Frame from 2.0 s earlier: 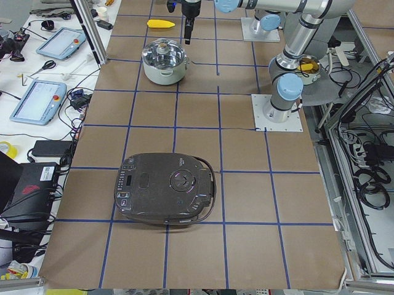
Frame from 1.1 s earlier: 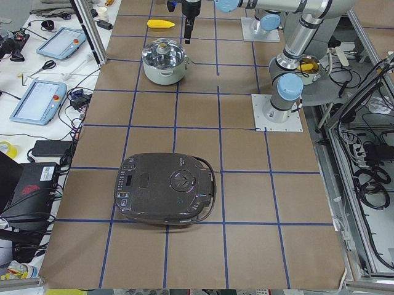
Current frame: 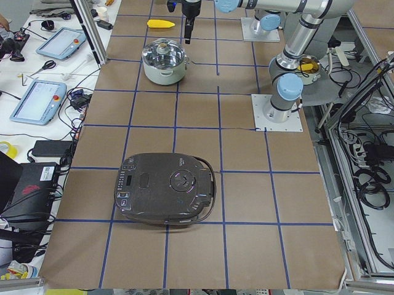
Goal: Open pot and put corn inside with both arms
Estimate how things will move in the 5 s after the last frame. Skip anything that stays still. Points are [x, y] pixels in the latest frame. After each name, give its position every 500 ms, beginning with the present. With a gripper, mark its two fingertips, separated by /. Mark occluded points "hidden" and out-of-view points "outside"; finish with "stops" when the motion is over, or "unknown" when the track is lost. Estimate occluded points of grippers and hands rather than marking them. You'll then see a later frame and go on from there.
glass pot lid: [164, 53] [164, 53] [164, 53] [164, 53] [164, 53] [164, 53] [164, 53] [164, 53] [164, 53] [164, 57] [163, 69]
robot's left gripper: [187, 45]/[190, 33] [187, 45]/[190, 32] [186, 46]/[188, 33] [177, 38]/[180, 26] [162, 41]/[165, 30] [161, 52]/[162, 41] [164, 54]/[164, 43] [163, 54]/[164, 44] [162, 54]/[163, 46] [163, 53]/[164, 47] [162, 50]/[163, 44]
robot's right gripper: outside outside outside outside outside [172, 10]/[174, 2] [164, 23]/[166, 15] [163, 26]/[164, 19] [161, 31]/[162, 24] [161, 31]/[162, 27] [158, 23]/[159, 21]

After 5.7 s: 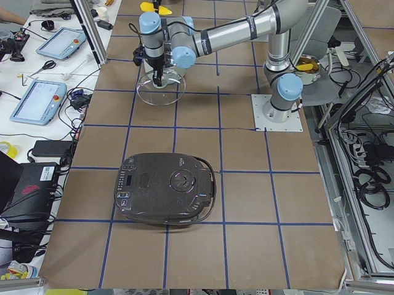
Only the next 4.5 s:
glass pot lid: [161, 87] [166, 112] [169, 123] [171, 126] stops
yellow corn cob: [156, 9] [158, 21] [158, 33] [157, 44] [161, 50] [166, 54] hidden hidden [164, 61] [164, 61]
robot's left gripper: [160, 87]/[161, 80] [165, 116]/[165, 109] [170, 125]/[170, 118] [170, 127]/[172, 119] [171, 128]/[172, 120] [172, 128]/[172, 120] [170, 120]/[171, 106] [171, 80]/[170, 66] [182, 47]/[183, 34] [189, 39]/[190, 26]
robot's right gripper: [157, 16]/[158, 14] [159, 27]/[160, 24] [161, 44]/[162, 40] [159, 53]/[159, 49] [163, 59]/[163, 55] [169, 60]/[168, 56] [168, 55]/[167, 45] [164, 26]/[166, 17] outside outside

